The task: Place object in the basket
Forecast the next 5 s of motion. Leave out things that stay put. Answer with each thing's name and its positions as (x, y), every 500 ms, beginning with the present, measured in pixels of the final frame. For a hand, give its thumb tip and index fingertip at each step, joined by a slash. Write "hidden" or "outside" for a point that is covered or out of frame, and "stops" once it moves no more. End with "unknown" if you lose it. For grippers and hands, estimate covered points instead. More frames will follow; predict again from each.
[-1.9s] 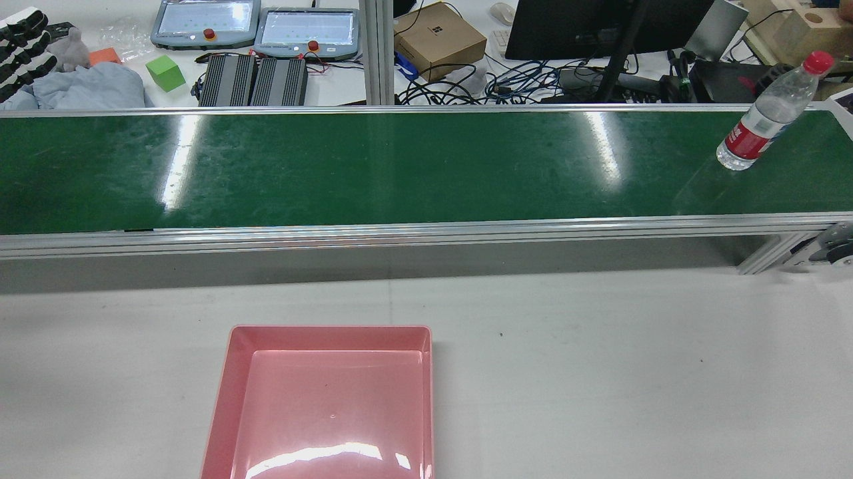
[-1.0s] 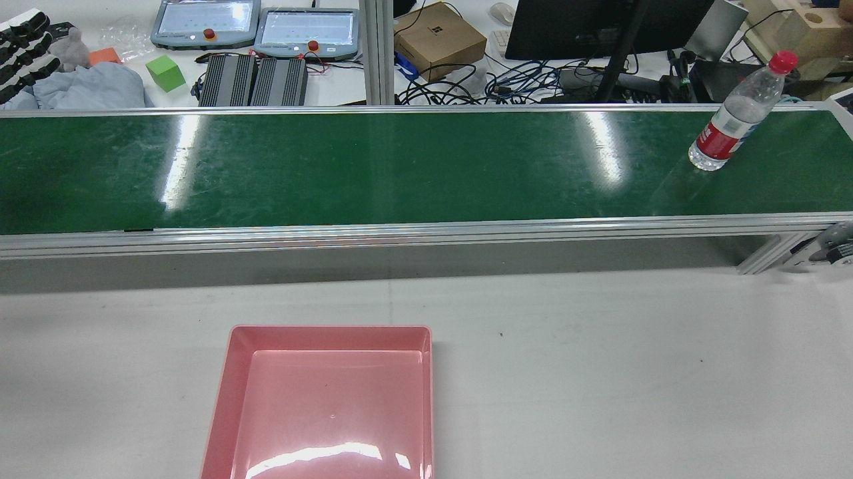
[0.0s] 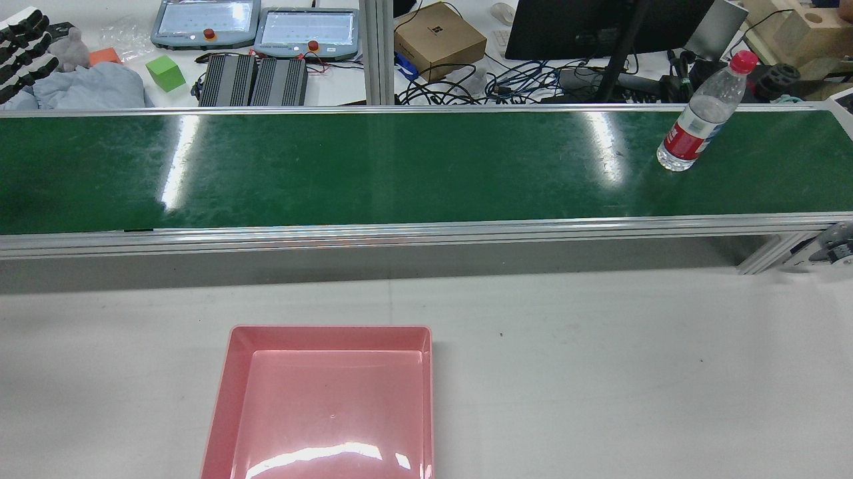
clear plastic water bottle with red cap: (704, 114) (686, 114) (668, 114) (650, 114) (631, 114) (612, 114) (593, 114) (574, 114) (554, 114) (534, 114) (514, 114)

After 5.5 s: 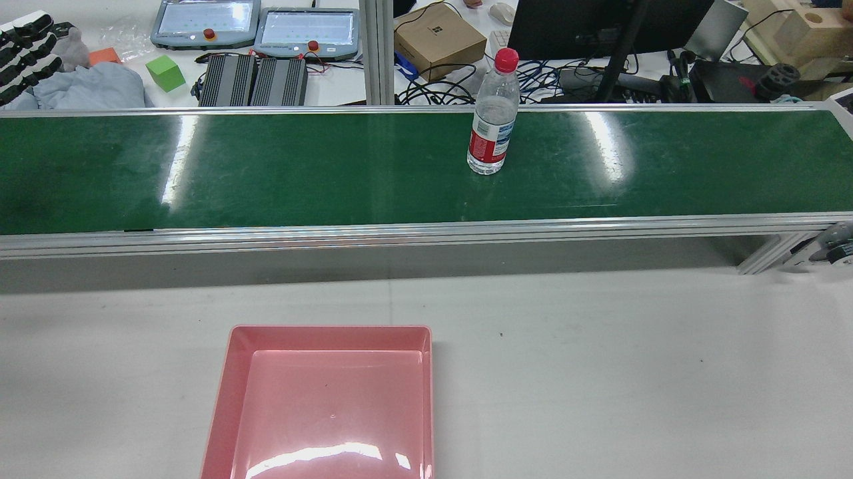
clear plastic water bottle with red cap: (493, 114) (474, 114) (454, 114) (432, 115) (413, 115) (393, 116) (372, 116) (350, 116) (329, 116) (308, 116) (287, 116)
black and white robot hand: (0, 125)/(47, 16) (0, 124)/(44, 16) (0, 121)/(39, 10) (2, 123)/(46, 10) (9, 138)/(65, 22) (17, 152)/(85, 34) (61, 155)/(120, 40) (99, 156)/(142, 39) (143, 159)/(173, 46) (175, 157)/(198, 54) (183, 151)/(206, 54)

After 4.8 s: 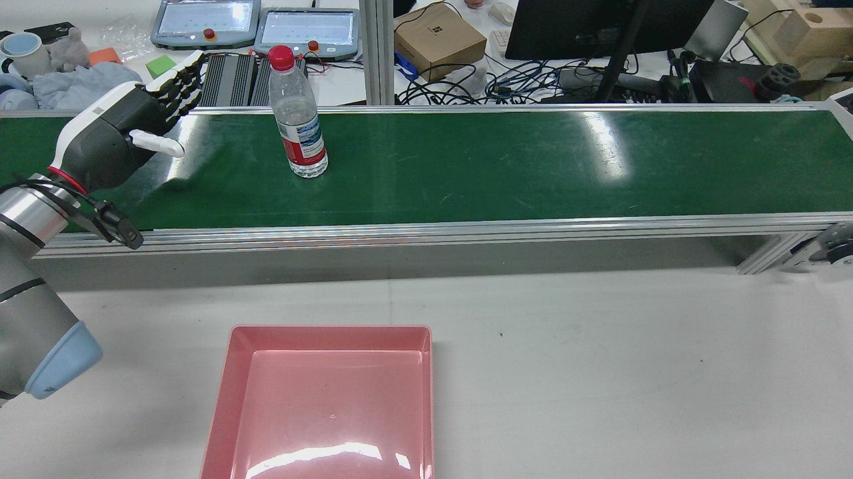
clear plastic water bottle with red cap: (297, 116) (276, 116) (255, 116) (235, 116) (218, 118) (205, 117) (197, 114) (248, 183) (296, 252) (294, 284) (284, 329)
black and white robot hand: (183, 153)/(203, 55) (183, 148)/(210, 53) (183, 143)/(218, 51) (196, 137)/(226, 58) (223, 129)/(235, 73) (229, 124)/(237, 86) (216, 121)/(232, 98) (264, 195)/(284, 178) (309, 271)/(331, 253) (309, 301)/(342, 268) (269, 291)/(359, 238)

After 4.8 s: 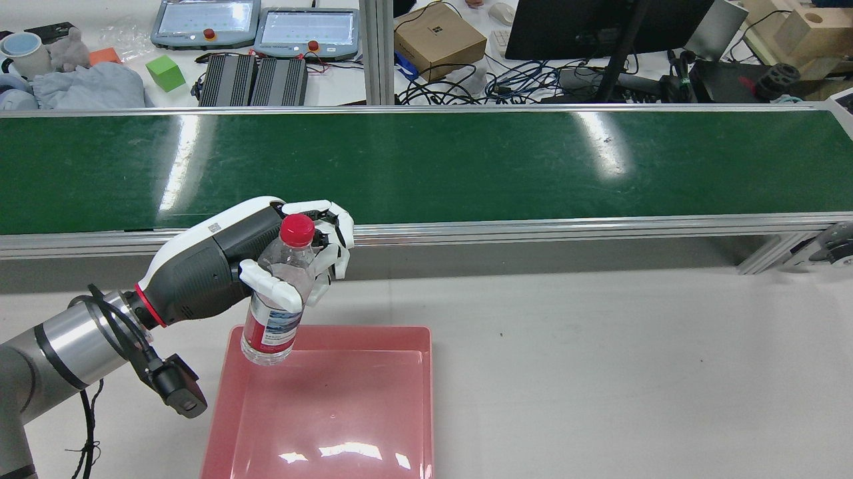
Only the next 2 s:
clear plastic water bottle with red cap: (280, 293) (288, 365) stops
black and white robot hand: (299, 306)/(343, 258) (240, 277)/(375, 218) (240, 280)/(374, 214) (240, 283)/(375, 207) (240, 283)/(377, 202)

